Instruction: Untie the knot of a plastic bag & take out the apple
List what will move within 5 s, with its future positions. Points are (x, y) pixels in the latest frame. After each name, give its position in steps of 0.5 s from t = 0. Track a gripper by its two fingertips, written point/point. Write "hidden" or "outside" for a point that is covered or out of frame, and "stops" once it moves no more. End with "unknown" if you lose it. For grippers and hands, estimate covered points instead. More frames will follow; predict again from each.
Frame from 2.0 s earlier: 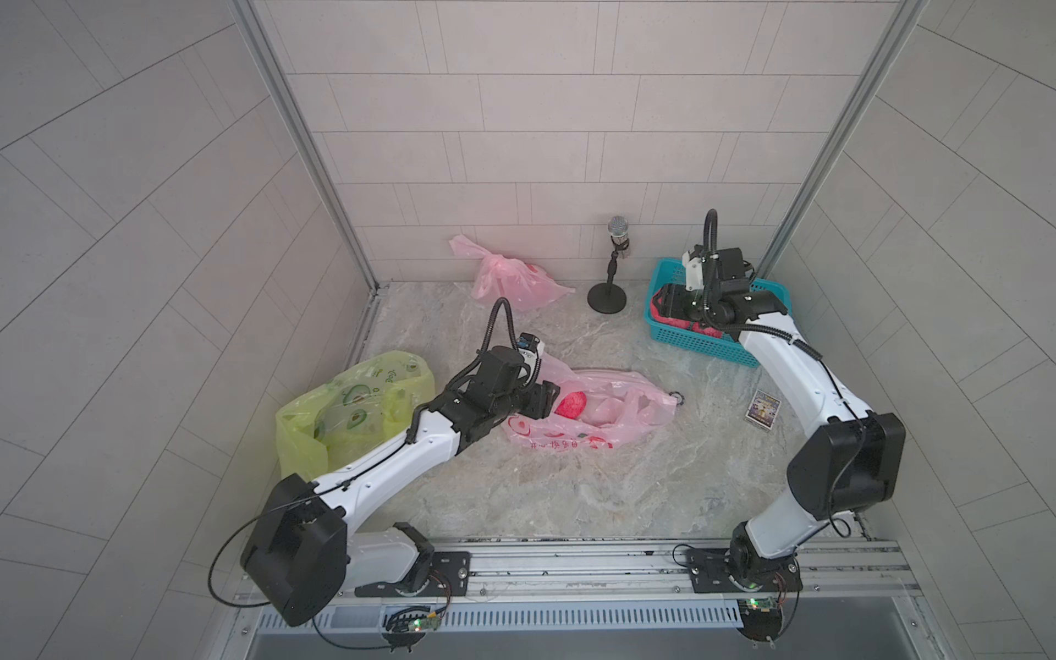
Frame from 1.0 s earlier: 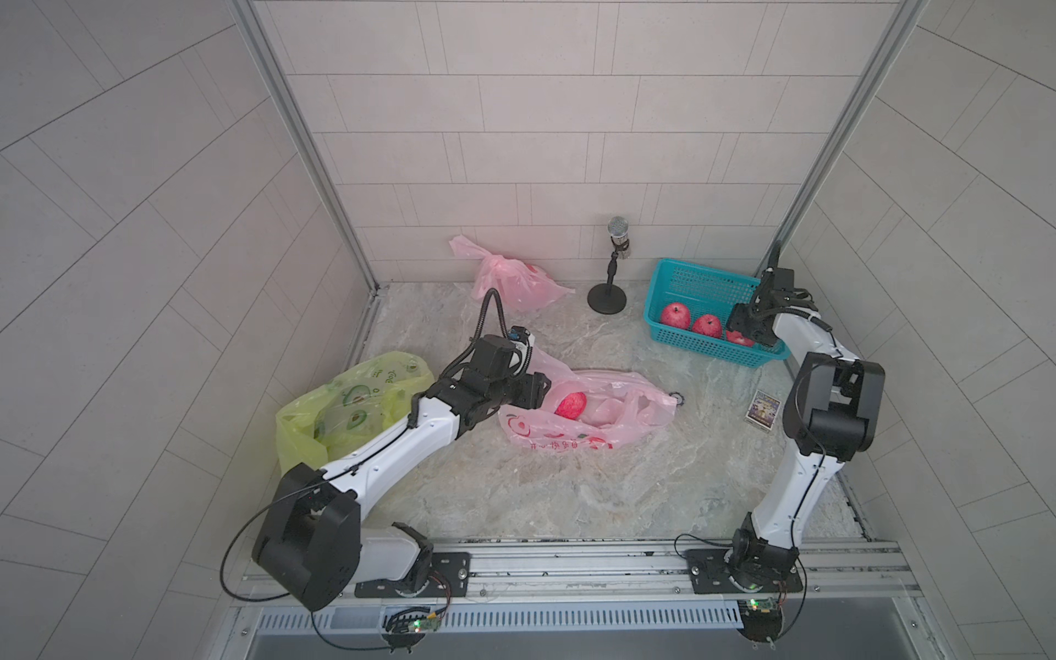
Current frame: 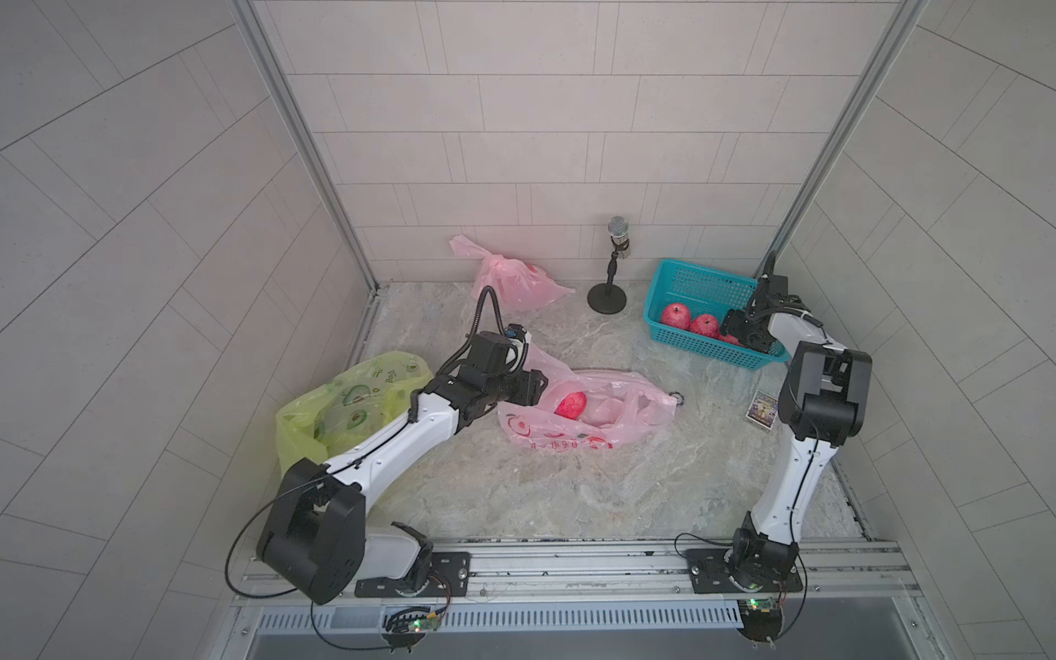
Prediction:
red apple: (571, 406) (571, 406) (571, 406) (571, 406) (570, 406) (568, 406) (567, 405) (567, 402) (573, 396) (595, 351) (665, 307)
right gripper: (726, 323)/(741, 345) (726, 317)/(744, 340) (706, 300)/(709, 318) (612, 356)/(621, 375) (583, 382)/(593, 402) (567, 395)/(576, 416) (561, 395)/(569, 416) (557, 392)/(566, 414) (566, 386)/(576, 409) (590, 342)/(597, 367) (658, 298)/(660, 320)

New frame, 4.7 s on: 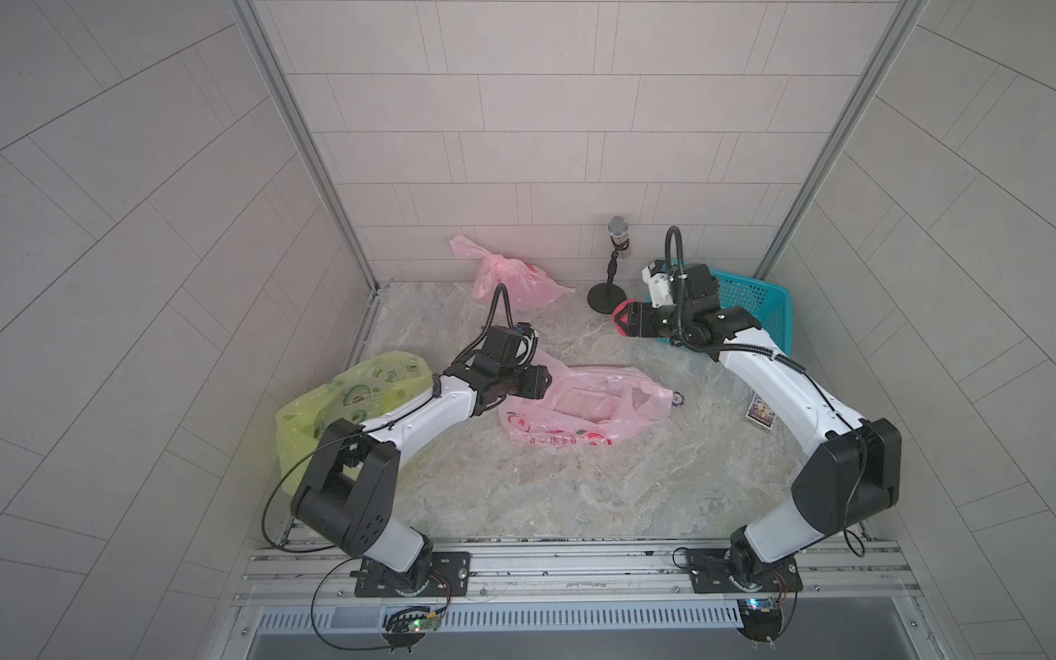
red apple: (627, 318) (690, 300) (725, 297) (732, 307) (731, 312) (731, 312) (731, 312) (731, 312) hidden hidden hidden
pink plastic bag with red print: (584, 404) (583, 403) (582, 403) (582, 403) (582, 403) (582, 403) (582, 403) (582, 403) (582, 403) (537, 375) (481, 344)
left gripper: (549, 380)/(544, 389) (547, 371)/(542, 382) (539, 361)/(534, 372) (535, 355)/(530, 365) (535, 354)/(530, 364) (536, 354)/(531, 364) (536, 353)/(531, 363) (533, 354)/(529, 364) (526, 373)/(524, 379) (485, 344)/(484, 349) (433, 313)/(433, 318)
right gripper: (622, 309)/(625, 333) (682, 291)/(683, 311) (717, 288)/(718, 306) (721, 297)/(725, 315) (718, 301)/(723, 320) (716, 300)/(721, 319) (713, 299)/(718, 319) (719, 291)/(724, 309) (688, 291)/(690, 312) (669, 296)/(670, 317) (651, 304)/(653, 325)

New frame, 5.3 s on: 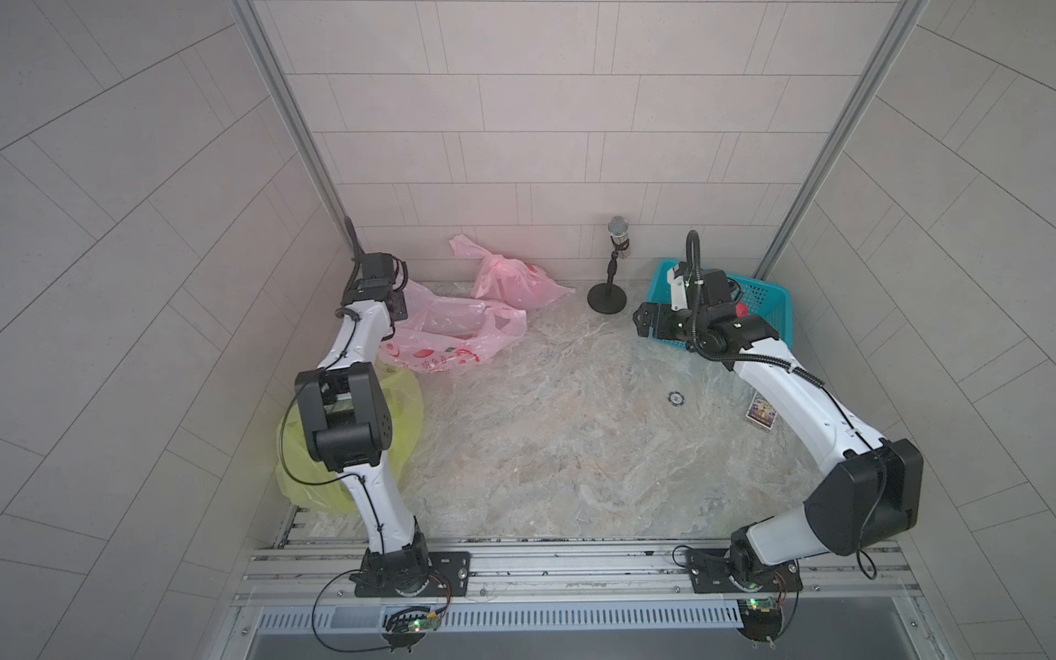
pink plastic bag with red print: (449, 328) (429, 325) (426, 324) (424, 323) (424, 323) (425, 326) (425, 329) (417, 325) stops
pink plastic bag: (515, 279) (515, 279) (515, 279) (515, 279) (518, 281) (528, 292) (543, 322) (561, 382) (559, 387) stops
left gripper: (399, 305)/(399, 310) (373, 302)/(381, 309) (436, 277)/(440, 289) (483, 266)/(483, 280) (502, 277)/(501, 287) (518, 281)/(518, 286) (542, 298)/(540, 304) (569, 391)/(562, 400) (562, 401)/(547, 418) (567, 408)/(552, 422) (554, 403)/(543, 414)
right gripper: (637, 312)/(640, 333) (619, 313)/(622, 335) (616, 315)/(619, 336) (614, 316)/(617, 338) (614, 319)/(618, 341) (612, 321)/(618, 342) (605, 328)/(614, 349) (592, 358)/(607, 378) (577, 385)/(593, 402) (580, 380)/(590, 392) (582, 383)/(589, 391)

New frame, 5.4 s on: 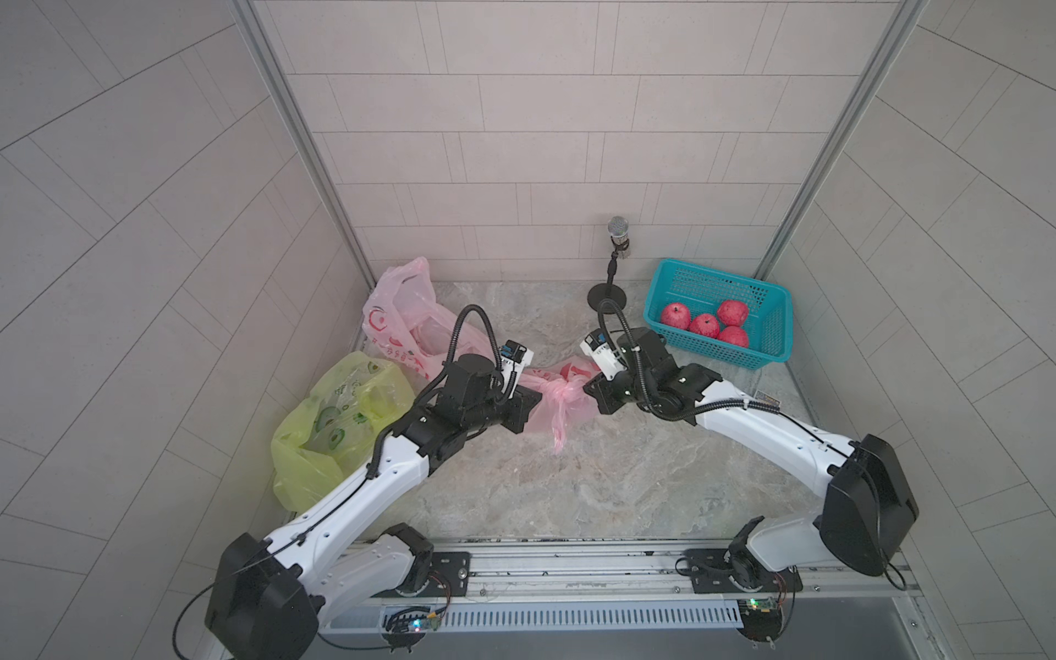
pink plastic bag: (558, 396) (559, 396) (563, 392) (567, 386) (562, 387) (558, 391) (554, 391) (553, 393) (553, 393) (560, 384) (564, 375)
left gripper: (540, 396)/(533, 406) (553, 406)/(546, 413) (546, 400)/(541, 407) (517, 391)/(516, 396) (511, 387)/(508, 394) (526, 378)/(516, 394) (561, 394)/(544, 413) (551, 403)/(540, 416) (544, 408)/(540, 413) (526, 398)/(522, 403) (500, 377)/(499, 382)
right gripper: (584, 386)/(589, 393) (582, 386)/(587, 393) (591, 384)/(594, 389) (622, 369)/(624, 374) (614, 383)/(619, 389) (579, 389)/(597, 406) (574, 413)/(592, 427) (581, 414)/(597, 429) (587, 408)/(594, 414) (613, 392)/(618, 402) (636, 372)/(645, 390)

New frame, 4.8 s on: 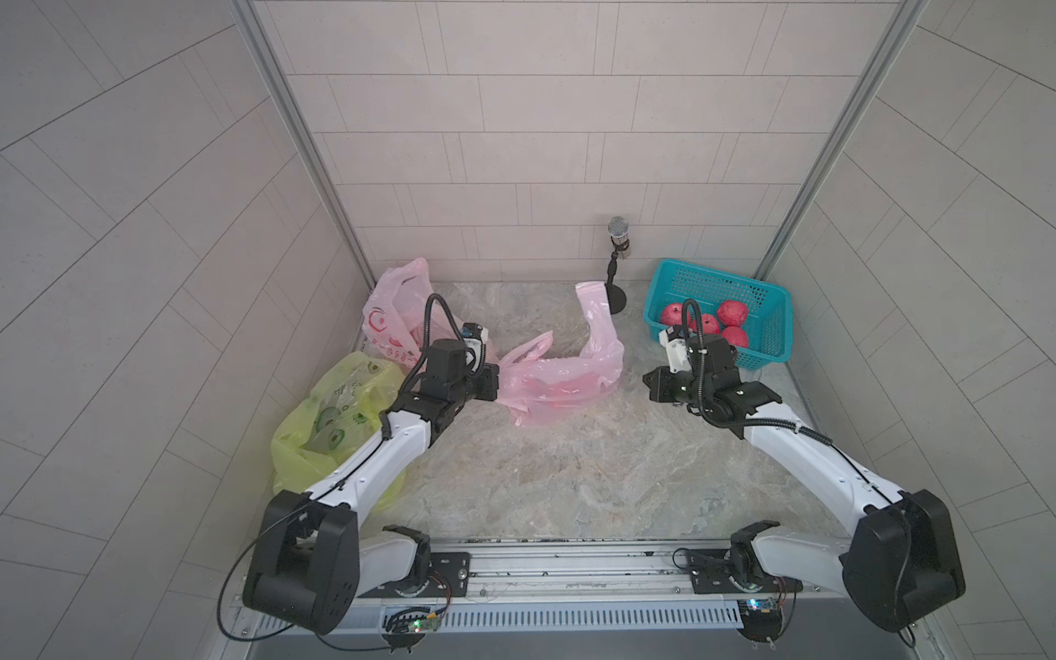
left gripper: (498, 383)/(497, 388) (503, 368)/(502, 375) (503, 365)/(500, 373) (506, 369)/(500, 383) (525, 351)/(514, 370) (543, 339)/(528, 362) (541, 378)/(529, 400) (525, 378)/(517, 394) (506, 368)/(501, 378) (488, 363)/(487, 368) (480, 381)/(480, 386)
right gripper: (644, 378)/(650, 394) (625, 363)/(639, 384) (653, 320)/(665, 343) (596, 328)/(606, 345) (571, 356)/(583, 370) (558, 382)/(572, 393) (562, 380)/(570, 387) (583, 368)/(589, 374) (608, 354)/(613, 360) (631, 347)/(634, 352) (644, 367)/(644, 372)

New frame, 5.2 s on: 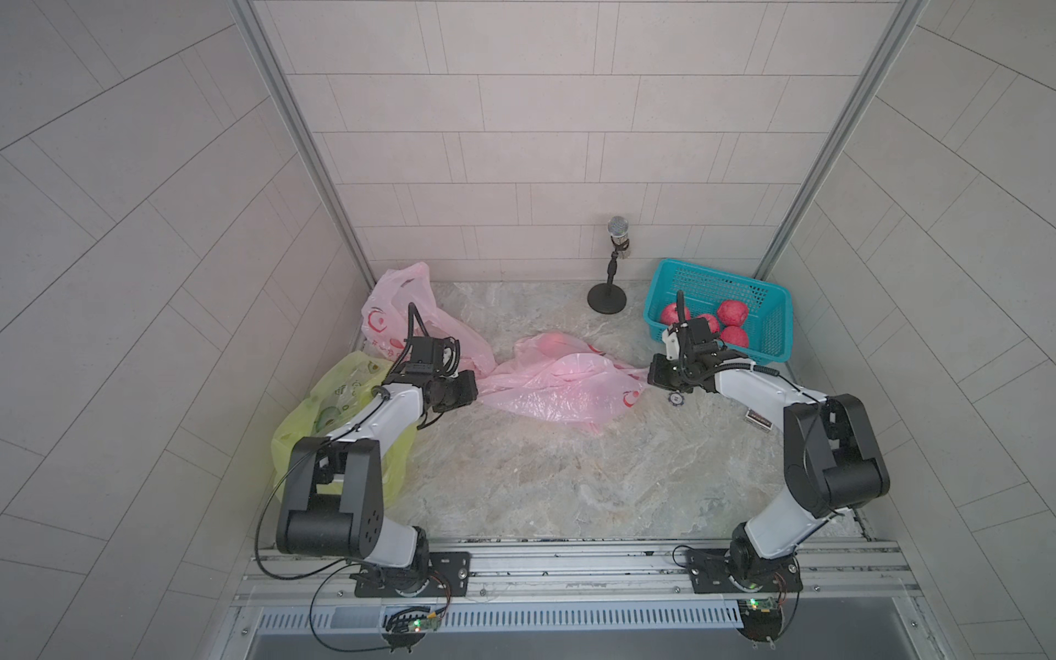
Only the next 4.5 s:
left gripper: (477, 388)/(477, 393) (491, 374)/(485, 387) (500, 366)/(492, 386) (528, 357)/(515, 377) (549, 355)/(538, 371) (550, 342)/(546, 347) (529, 331)/(527, 336) (519, 343)/(518, 348) (519, 336)/(514, 349) (528, 343)/(518, 361)
right gripper: (648, 375)/(648, 380) (628, 364)/(632, 377) (621, 352)/(627, 372) (594, 353)/(604, 373) (574, 379)/(586, 394) (584, 415)/(591, 423) (614, 435)/(618, 442) (631, 447)/(634, 453) (622, 432)/(632, 447) (627, 410)/(640, 431)

